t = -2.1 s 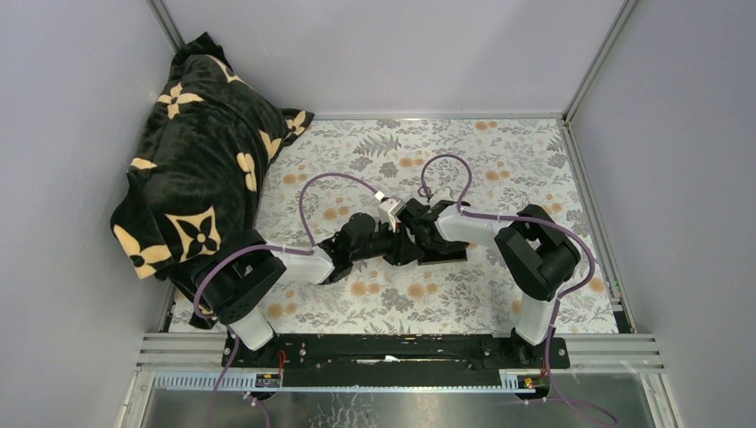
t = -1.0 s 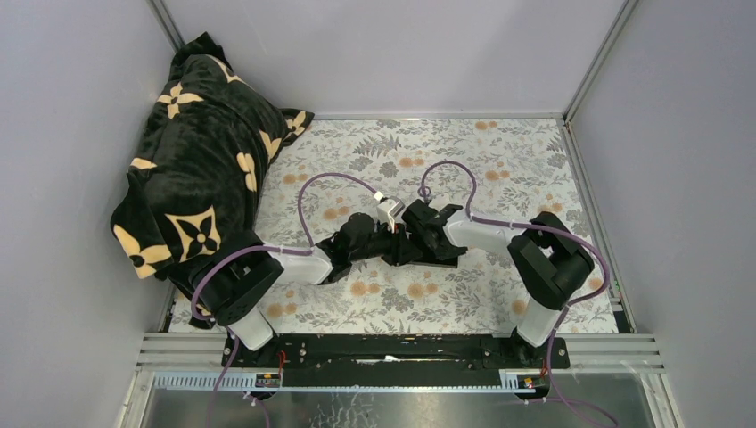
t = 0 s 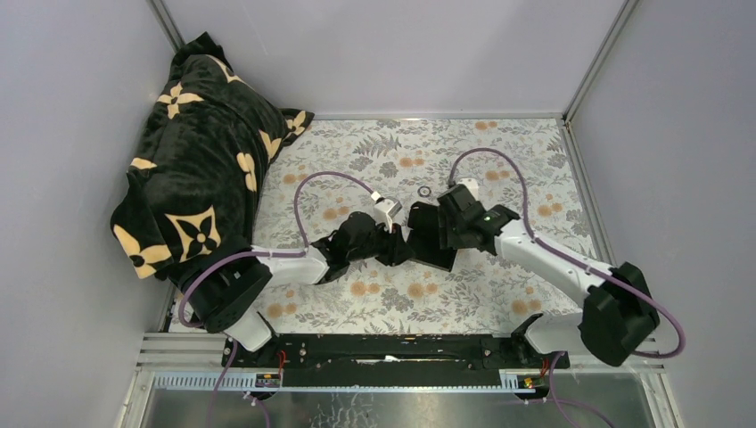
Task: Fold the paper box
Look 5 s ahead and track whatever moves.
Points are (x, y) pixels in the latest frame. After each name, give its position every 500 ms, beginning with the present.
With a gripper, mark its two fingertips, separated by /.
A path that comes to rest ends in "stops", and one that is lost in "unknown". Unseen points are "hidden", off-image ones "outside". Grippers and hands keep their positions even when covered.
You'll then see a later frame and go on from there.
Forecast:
black paper box: (435, 235) (435, 235) (435, 235) (420, 235) (409, 234) (406, 236) (401, 240) (396, 243) stops
robot's left gripper: (410, 249)/(414, 251) (386, 218)/(394, 220) (388, 210)/(395, 211) (377, 215)/(384, 215) (367, 225)/(375, 225) (363, 228)/(370, 228) (362, 225)/(369, 224) (355, 246)/(363, 245) (368, 271)/(375, 271) (373, 291)/(379, 291) (397, 294)/(402, 295)
robot's right gripper: (446, 240)/(466, 239) (478, 219)/(495, 224) (476, 231)/(492, 236) (452, 239)/(466, 242) (449, 231)/(464, 232) (458, 200)/(474, 204) (428, 227)/(443, 228) (410, 231)/(424, 230) (421, 194)/(441, 190) (422, 183)/(441, 180) (415, 188)/(438, 184)

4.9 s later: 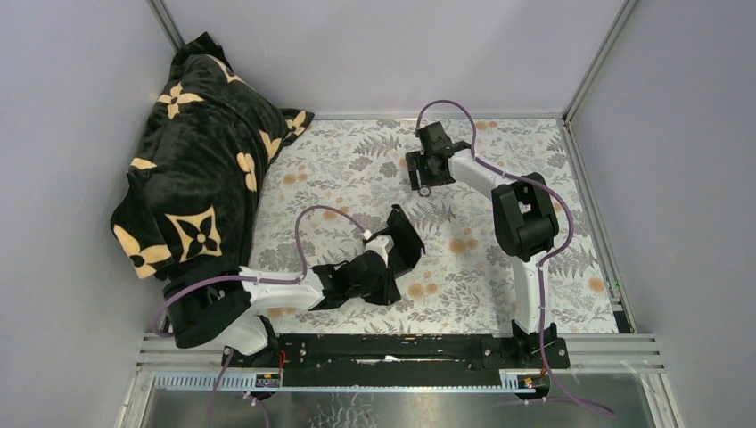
black paper box: (396, 244) (396, 242) (396, 240) (396, 239) (396, 239) (398, 239) (399, 240) (399, 240) (399, 239) (401, 234) (404, 230)
small round dark-rimmed token: (424, 190) (424, 190) (424, 190) (424, 190) (425, 192) (428, 195) (432, 198) (438, 206) (446, 216) (453, 222) (454, 222)
robot's left gripper: (394, 295)/(400, 296) (410, 287)/(415, 288) (422, 274)/(426, 275) (420, 266)/(425, 267) (423, 261)/(428, 262) (425, 253)/(430, 254) (412, 249)/(418, 249) (384, 269)/(390, 270) (383, 278)/(389, 279) (400, 271)/(406, 272) (414, 264)/(419, 265)
robot's right gripper: (416, 188)/(438, 183) (414, 193)/(435, 188) (416, 192)/(435, 188) (416, 191)/(431, 187) (416, 191)/(429, 187) (419, 191)/(432, 189) (426, 196)/(438, 194) (435, 206)/(447, 204) (442, 215)/(455, 214) (447, 220)/(460, 219) (447, 222)/(463, 220)

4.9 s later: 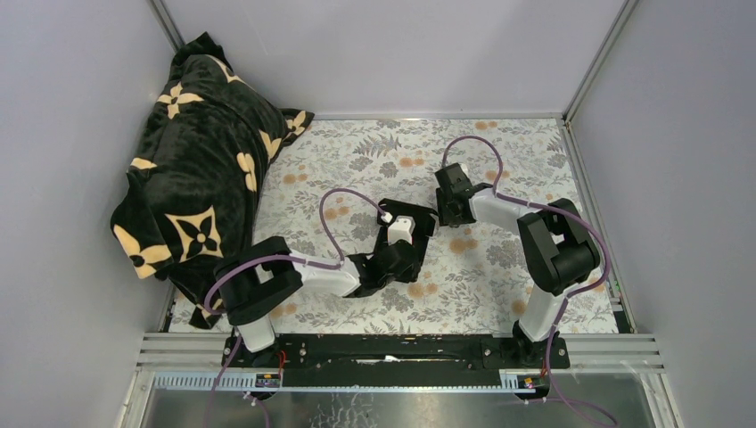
robot's left gripper: (413, 265)/(418, 266) (414, 258)/(420, 259) (414, 252)/(421, 253) (406, 248)/(413, 249) (399, 249)/(406, 250) (390, 248)/(398, 249) (387, 249)/(395, 249) stops

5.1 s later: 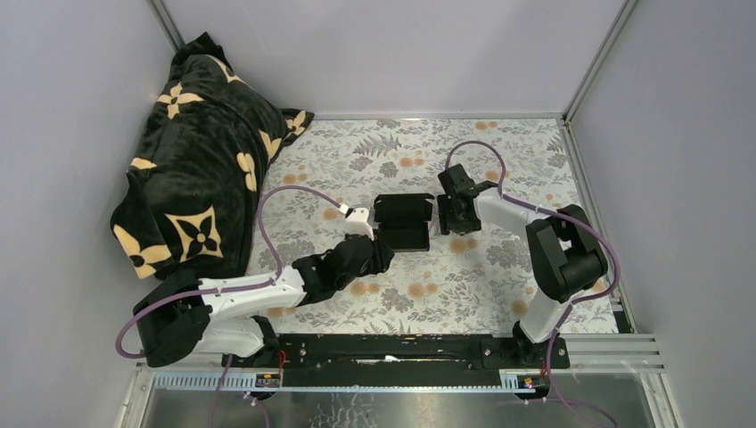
robot's left gripper: (384, 250)/(392, 251) (377, 249)/(391, 250) (364, 246)/(393, 247) (362, 248)/(391, 249) (361, 249)/(390, 251) stops

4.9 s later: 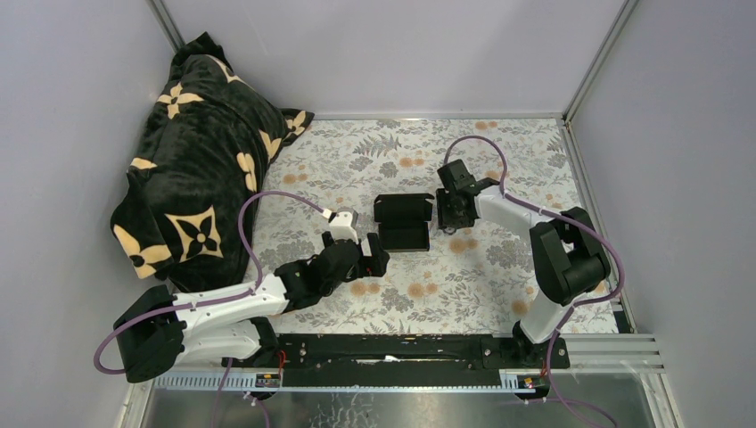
small round dark-rimmed token: (449, 228) (437, 229) (419, 228) (409, 233) stops
robot's left gripper: (358, 253)/(387, 255) (354, 255)/(383, 256) (351, 257)/(380, 258) (348, 258)/(377, 259) (347, 257)/(375, 258) (341, 258)/(369, 259) (341, 252)/(369, 255) (337, 241)/(368, 245) (347, 217)/(369, 220) (356, 202)/(361, 203) (364, 203)/(364, 203)
robot's right gripper: (443, 227)/(456, 226) (432, 229)/(445, 227) (413, 225)/(426, 223) (402, 231)/(417, 227) (398, 228)/(417, 223) (402, 213)/(429, 207) (408, 231)/(436, 222) (420, 229)/(447, 219) (432, 219)/(448, 212) (433, 207)/(446, 201) (428, 204)/(440, 198)

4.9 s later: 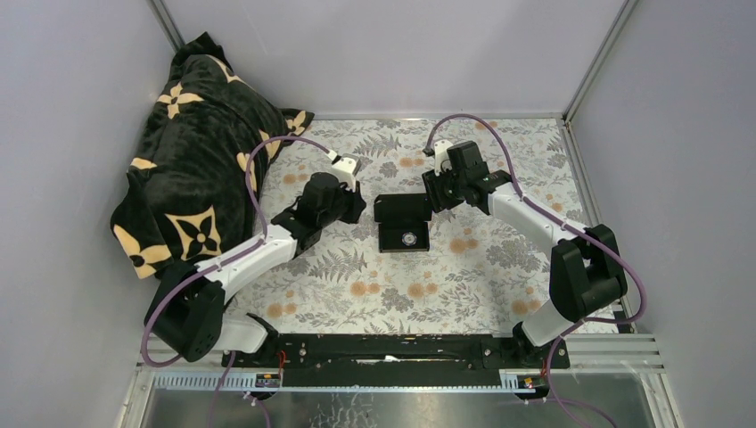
robot's left gripper: (362, 202)/(364, 202) (367, 204)/(367, 204) (352, 189)/(378, 198) (362, 186)/(385, 191) (369, 185)/(388, 191) (363, 182)/(384, 188) (359, 203)/(381, 207) (362, 198)/(374, 202) (364, 194)/(377, 200) (368, 199)/(379, 204) (370, 200)/(380, 206)
robot's right gripper: (429, 204)/(440, 198) (427, 205)/(438, 199) (421, 205)/(444, 194) (425, 183)/(455, 178) (430, 183)/(459, 181) (437, 181)/(469, 178) (438, 205)/(453, 201) (433, 201)/(445, 195) (430, 202)/(440, 196) (427, 200)/(433, 196) (426, 201)/(431, 198)

